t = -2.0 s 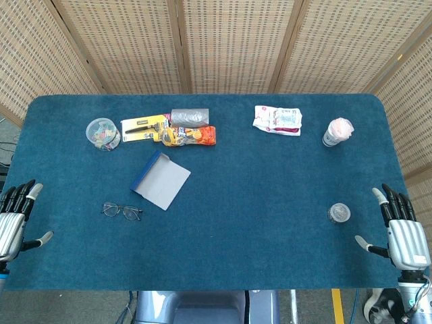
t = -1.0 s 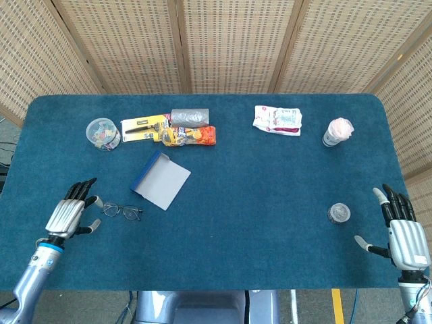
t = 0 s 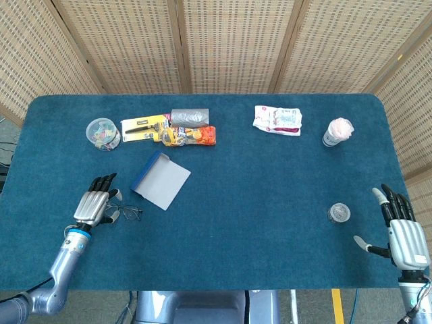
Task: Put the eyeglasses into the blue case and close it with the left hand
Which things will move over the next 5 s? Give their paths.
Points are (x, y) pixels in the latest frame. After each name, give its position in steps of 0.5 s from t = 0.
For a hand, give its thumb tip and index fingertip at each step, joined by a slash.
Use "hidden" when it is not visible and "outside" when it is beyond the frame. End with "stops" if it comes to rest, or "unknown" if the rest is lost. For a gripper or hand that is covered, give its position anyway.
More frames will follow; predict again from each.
wire-frame eyeglasses: (122, 211) (124, 211) (121, 211) (123, 202) (137, 186) (157, 173) (163, 171) (163, 172) (160, 174) stops
left robot hand: (118, 212)/(121, 199) (122, 210)/(124, 203) (120, 209)/(121, 205) (121, 204)/(121, 200) (133, 186)/(134, 181) (155, 176)/(155, 171) (160, 176)/(158, 170) (161, 178)/(159, 172) (156, 179)/(154, 168) (151, 178)/(141, 150) (148, 181)/(139, 151)

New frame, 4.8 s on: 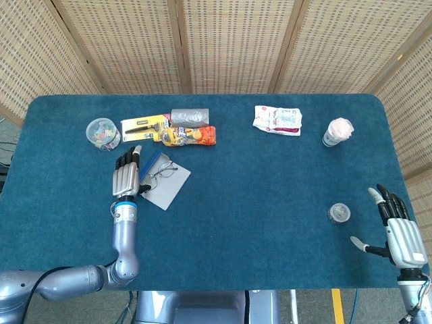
wire-frame eyeglasses: (159, 176) (159, 176) (157, 177) (146, 181) (144, 182) (144, 182) (144, 182) (146, 188) (150, 201) (151, 206) (151, 206)
blue glasses case: (161, 180) (161, 180) (158, 182) (146, 187) (144, 188) (144, 188) (144, 188) (145, 193) (147, 204) (148, 208) (148, 208)
left robot hand: (149, 178)/(140, 146) (148, 186)/(139, 157) (140, 189)/(129, 161) (117, 184)/(105, 158) (111, 171)/(105, 149) (119, 163)/(121, 143) (137, 165)/(148, 146) (153, 177)/(166, 157) (161, 195)/(181, 177) (154, 208)/(172, 178) (149, 217)/(166, 181)

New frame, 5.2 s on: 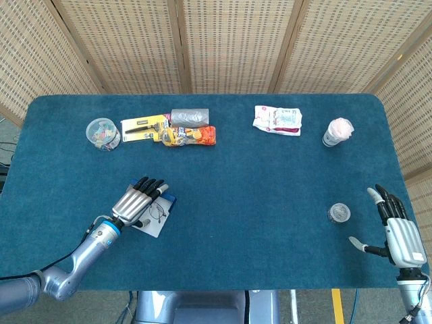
wire-frame eyeglasses: (151, 206) (151, 204) (151, 200) (151, 200) (151, 200) (151, 200) (151, 200) (152, 196) (153, 194) (148, 202) (136, 217)
blue glasses case: (148, 208) (148, 208) (148, 208) (148, 208) (148, 208) (148, 208) (148, 207) (150, 203) (151, 199) (148, 203) (135, 217)
left robot hand: (149, 221)/(167, 186) (154, 214)/(170, 181) (151, 210)/(168, 174) (143, 214)/(157, 182) (135, 225)/(144, 204) (133, 230)/(140, 215) (134, 228)/(140, 215) (134, 222)/(141, 213) (135, 214)/(141, 208) (132, 214)/(137, 211) (118, 222)/(124, 220)

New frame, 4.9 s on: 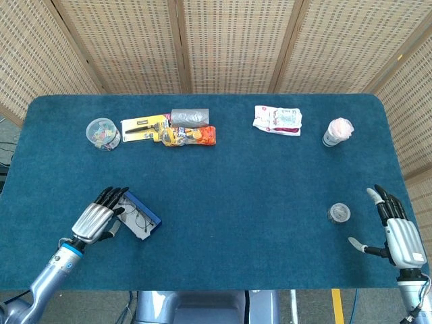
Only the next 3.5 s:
wire-frame eyeglasses: (137, 215) (130, 224) hidden hidden hidden hidden hidden hidden
blue glasses case: (136, 215) (128, 224) stops
left robot hand: (119, 221)/(124, 219) (116, 223)/(122, 222) (122, 222)/(130, 213) (122, 228)/(134, 198) (119, 235)/(137, 199) (124, 233)/(137, 210) (123, 231)/(139, 205) (87, 214)/(88, 171)

